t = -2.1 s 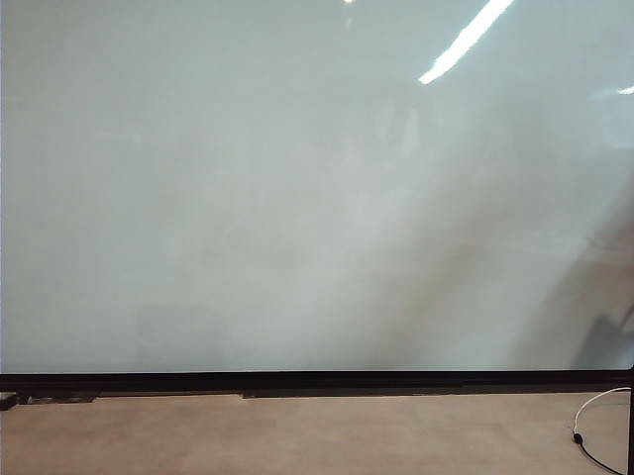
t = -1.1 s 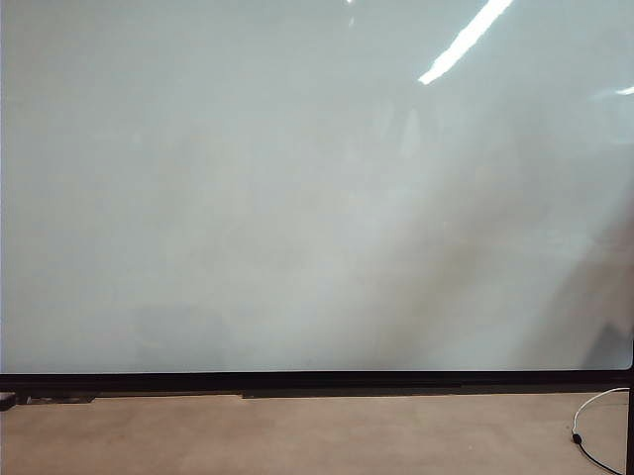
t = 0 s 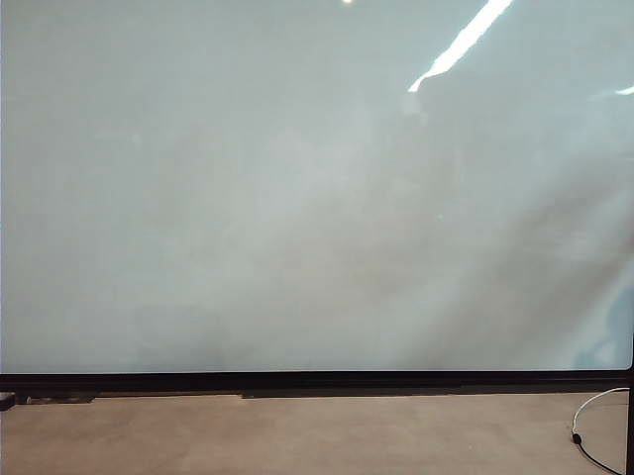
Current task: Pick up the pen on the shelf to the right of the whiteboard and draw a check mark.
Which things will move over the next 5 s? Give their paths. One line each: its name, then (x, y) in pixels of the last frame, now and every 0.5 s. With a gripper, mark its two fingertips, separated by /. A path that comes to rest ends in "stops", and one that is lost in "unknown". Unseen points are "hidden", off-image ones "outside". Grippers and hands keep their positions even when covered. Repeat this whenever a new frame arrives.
white marker pen: hidden (622, 140) (538, 136) (463, 149) (405, 159) (385, 149) (389, 146) (391, 150) (400, 165) (411, 176) (412, 172)
robot's right gripper: outside outside (556, 119)/(563, 121) (483, 134)/(488, 138) (425, 147)/(430, 150) (398, 139)/(403, 142) (402, 136)/(407, 139) (406, 141)/(410, 144) (416, 156)/(421, 159) (426, 166)/(432, 169) (427, 159)/(433, 162)

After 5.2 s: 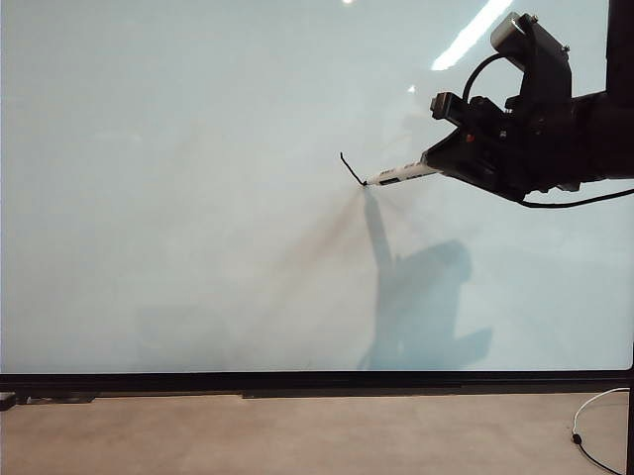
white marker pen: (412, 171) (416, 165) (436, 148) (458, 132) (464, 127) (460, 136) (463, 119) (475, 98) (489, 91) (547, 62) (592, 73)
robot's right gripper: (428, 159)/(433, 162) (432, 151)/(437, 154) (455, 134)/(461, 137) (479, 106)/(485, 108) (478, 109)/(484, 111) (475, 121)/(481, 123) (473, 117)/(479, 119) (493, 75)/(499, 77) (506, 71)/(512, 73) (566, 37)/(573, 38) (628, 32)/outside

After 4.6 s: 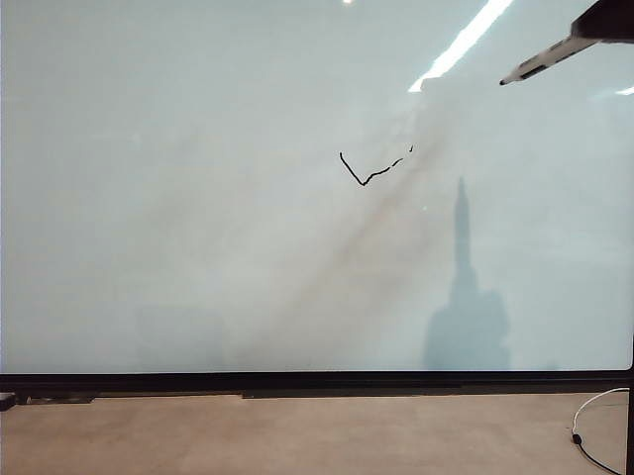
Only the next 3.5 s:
white marker pen: (559, 52) (604, 79) (624, 107) (628, 122) hidden hidden hidden hidden
robot's right gripper: (581, 27)/(589, 28) outside outside outside outside outside outside outside

